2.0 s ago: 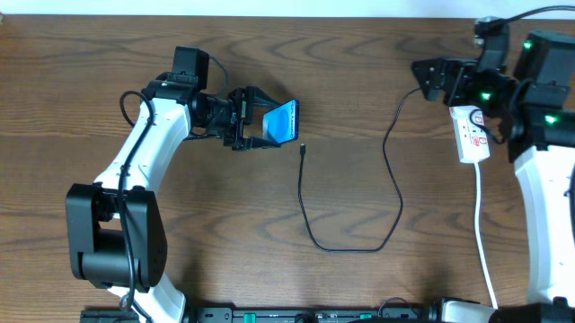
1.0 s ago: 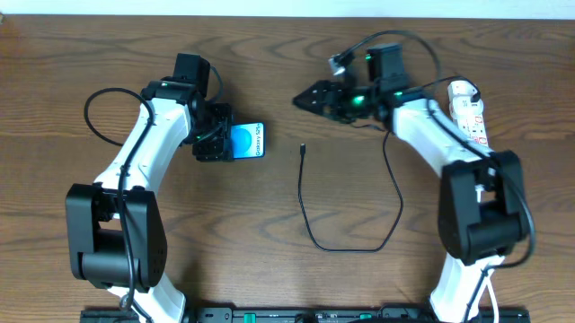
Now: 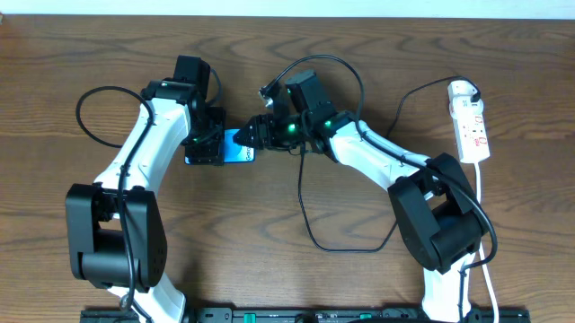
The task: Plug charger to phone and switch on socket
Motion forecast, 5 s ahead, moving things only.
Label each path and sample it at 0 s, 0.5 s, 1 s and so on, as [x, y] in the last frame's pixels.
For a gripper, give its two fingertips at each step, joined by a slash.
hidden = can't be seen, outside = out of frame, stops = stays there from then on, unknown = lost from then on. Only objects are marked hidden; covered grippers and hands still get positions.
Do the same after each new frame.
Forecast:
blue Galaxy smartphone: [220, 146] [220, 146] [220, 146] [221, 146] [221, 146] [224, 141] [233, 127] [257, 97] [270, 83] [276, 70] [272, 70]
robot's left gripper: [221, 158]/[224, 129] [220, 158]/[223, 129] [220, 158]/[223, 129] [220, 158]/[223, 129] [220, 158]/[223, 129] [219, 161]/[223, 123] [222, 159]/[229, 119] [244, 128]/[259, 90] [249, 106]/[263, 70] [251, 89]/[263, 54] [255, 84]/[262, 48]
robot's right gripper: [232, 140]/[246, 142] [227, 144]/[239, 147] [226, 145]/[235, 147] [225, 149]/[228, 150] [224, 148]/[225, 148] [226, 144]/[226, 144] [241, 130]/[241, 130] [258, 95]/[258, 95] [276, 82]/[276, 82] [278, 66]/[278, 66] [269, 68]/[269, 68]

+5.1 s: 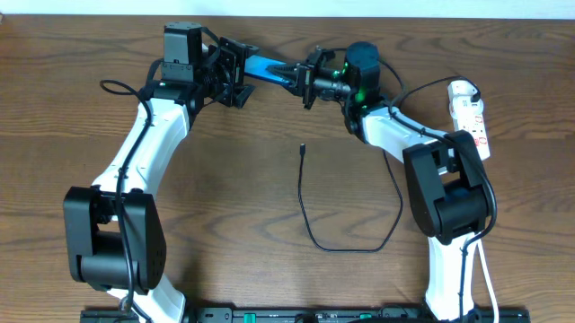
blue Galaxy smartphone: [270, 71] [267, 71] [264, 71] [261, 72] [260, 72] [259, 72] [258, 74] [258, 74] [236, 71] [224, 74] [224, 74]
robot's left gripper: [256, 81]/[261, 49] [257, 78]/[260, 53] [255, 74]/[257, 56] [252, 72]/[254, 56] [252, 69]/[253, 59] [252, 66]/[253, 62] [252, 65]/[253, 64] [252, 66]/[253, 65] [238, 65]/[239, 64] [231, 69]/[231, 68] [231, 69]/[231, 69]
robot's right gripper: [267, 69]/[267, 69] [266, 68]/[266, 68] [256, 74]/[256, 74] [255, 70]/[255, 70] [255, 70]/[255, 70] [255, 70]/[255, 70] [254, 67]/[254, 74] [257, 53]/[255, 87] [309, 53]/[312, 72] [301, 114]/[308, 123] [311, 143]/[319, 147]

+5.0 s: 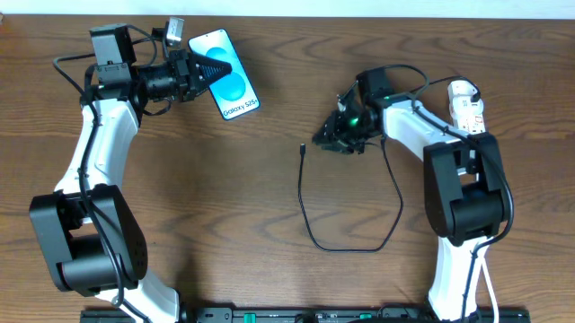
blue Galaxy smartphone: [224, 74] [224, 74] [224, 74] [224, 74] [223, 72] [223, 70] [227, 70] [233, 71] [232, 66] [228, 55] [225, 46]
black charger cable: [376, 177] [376, 177] [375, 176] [373, 174] [366, 171] [360, 167] [356, 164] [354, 161] [354, 161] [353, 157] [351, 153]
robot's left gripper: [231, 69]/[231, 69] [231, 69]/[231, 69] [231, 69]/[231, 69] [231, 69]/[231, 69] [231, 69]/[231, 69] [231, 69]/[231, 68] [230, 64]/[231, 63] [241, 66]/[241, 66] [241, 62]/[241, 62] [233, 40]/[234, 40] [233, 40]/[234, 39]
robot's right gripper: [311, 143]/[319, 147] [293, 158]/[302, 161] [293, 162]/[298, 164] [292, 151]/[292, 151] [275, 140]/[275, 140] [262, 147]/[262, 147] [260, 142]/[260, 142] [258, 136]/[258, 136] [258, 135]/[258, 135] [259, 127]/[259, 127] [266, 116]/[266, 116]

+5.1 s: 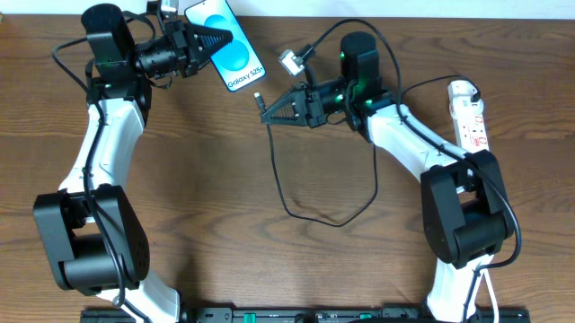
robot's left gripper: [233, 40]/[234, 39] [235, 42]/[235, 41] [236, 43]/[236, 43] [236, 44]/[236, 43] [233, 44]/[233, 43] [240, 46]/[240, 46] [240, 46]/[240, 46] [240, 46]/[240, 46] [240, 46]/[240, 46] [242, 47]/[242, 46] [247, 47]/[247, 47]

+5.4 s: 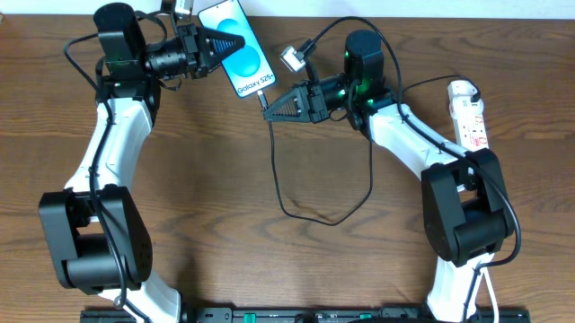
robot's right gripper: [265, 114]/[265, 114] [266, 112]/[266, 112] [262, 116]/[262, 116] [262, 116]/[262, 116] [264, 114]/[264, 114] [265, 115]/[265, 115] [274, 108]/[274, 108] [266, 114]/[266, 114] [263, 117]/[263, 117] [255, 122]/[255, 122] [257, 121]/[257, 121]

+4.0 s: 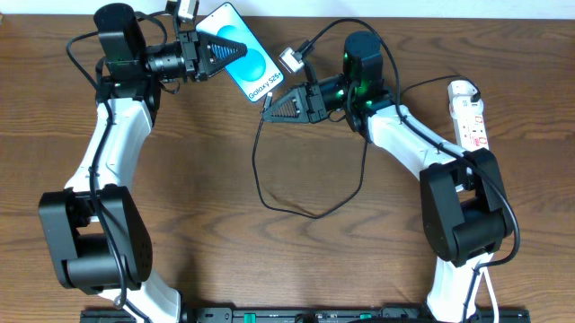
blue Galaxy smartphone: [240, 52] [240, 55] [239, 58] [240, 61] [242, 65] [241, 66] [235, 66] [220, 62] stops
black charger cable: [341, 148] [342, 146] [344, 145] [345, 143] [344, 140] [342, 142] [344, 147] [356, 162] [369, 169] stops
robot's left gripper: [248, 55]/[248, 54] [248, 55]/[248, 55] [247, 55]/[247, 55] [248, 64]/[248, 63] [251, 66]/[251, 65] [251, 67]/[251, 66] [239, 63]/[239, 63] [229, 60]/[229, 60] stops
robot's right gripper: [263, 117]/[263, 117] [255, 122]/[255, 122] [257, 121]/[257, 121] [287, 93]/[287, 93] [283, 90]/[283, 90] [273, 96]/[273, 96] [274, 108]/[274, 108] [291, 138]/[291, 138] [315, 141]/[318, 141] [308, 142]/[324, 145] [298, 143]/[309, 147]

